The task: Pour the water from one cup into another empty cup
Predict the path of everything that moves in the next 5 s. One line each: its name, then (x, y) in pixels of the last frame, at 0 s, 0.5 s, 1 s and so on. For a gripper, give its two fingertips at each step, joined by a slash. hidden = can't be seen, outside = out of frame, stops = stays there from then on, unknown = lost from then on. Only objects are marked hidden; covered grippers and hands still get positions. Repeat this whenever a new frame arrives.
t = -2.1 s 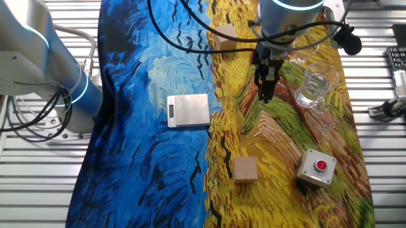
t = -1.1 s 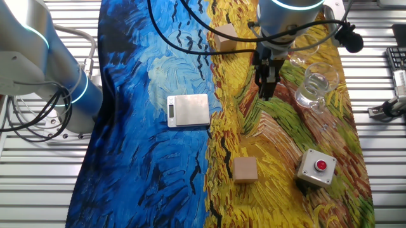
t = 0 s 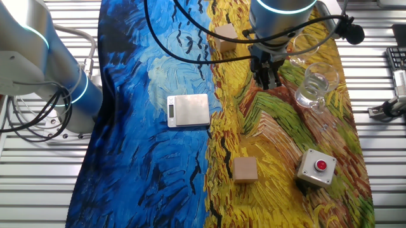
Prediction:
gripper: (259, 84)/(259, 84) (258, 85)/(258, 85) (264, 88)/(264, 88) stops

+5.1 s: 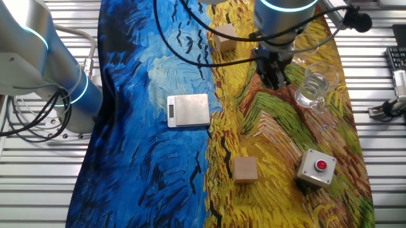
gripper: (265, 86)/(265, 86) (278, 85)/(278, 85) (285, 91)/(285, 91) (297, 101)/(297, 101) (309, 101)/(309, 101) (318, 100)/(318, 100) (320, 98)/(320, 98) (323, 99)/(323, 99) (326, 99)/(326, 99) stops

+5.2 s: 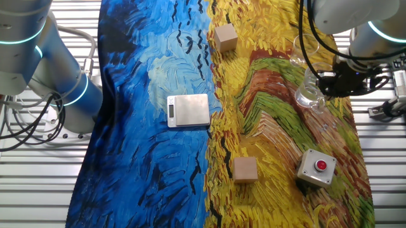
gripper: (327, 99)/(327, 99) (326, 99)/(326, 99) (321, 98)/(331, 99) (318, 98)/(333, 100) stops

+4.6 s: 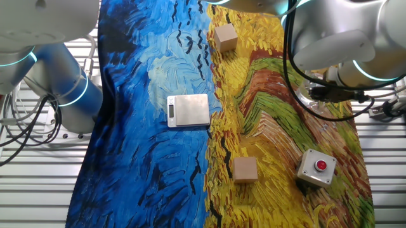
gripper: (316, 100)/(324, 101) (316, 100)/(323, 101) (315, 100)/(323, 100) (312, 99)/(326, 101) (310, 99)/(324, 101) (309, 100)/(323, 101) stops

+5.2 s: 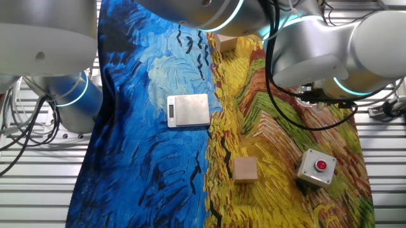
gripper: (307, 100)/(320, 102) (310, 100)/(317, 101) (310, 100)/(317, 101) (307, 100)/(320, 101) (309, 100)/(316, 101) (310, 101)/(315, 101) (310, 100)/(315, 101) (310, 100)/(315, 101) (310, 98)/(315, 99) (309, 97)/(314, 98) (307, 94)/(312, 95)

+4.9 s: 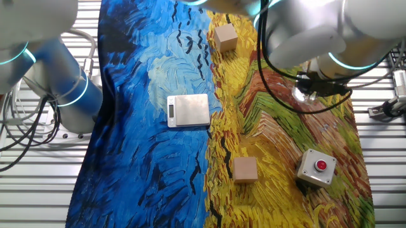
clear glass mug with handle: (311, 83) (310, 81) (308, 79) (307, 77) (306, 76) (305, 76) (303, 76) (303, 75) (303, 73) stops
gripper: (307, 94)/(312, 95) (307, 93)/(312, 94) (305, 90)/(310, 91) (304, 88)/(309, 89) (302, 86)/(307, 87) (298, 87)/(304, 88) (298, 86)/(303, 88) (299, 83)/(304, 84) (299, 80)/(304, 82) stops

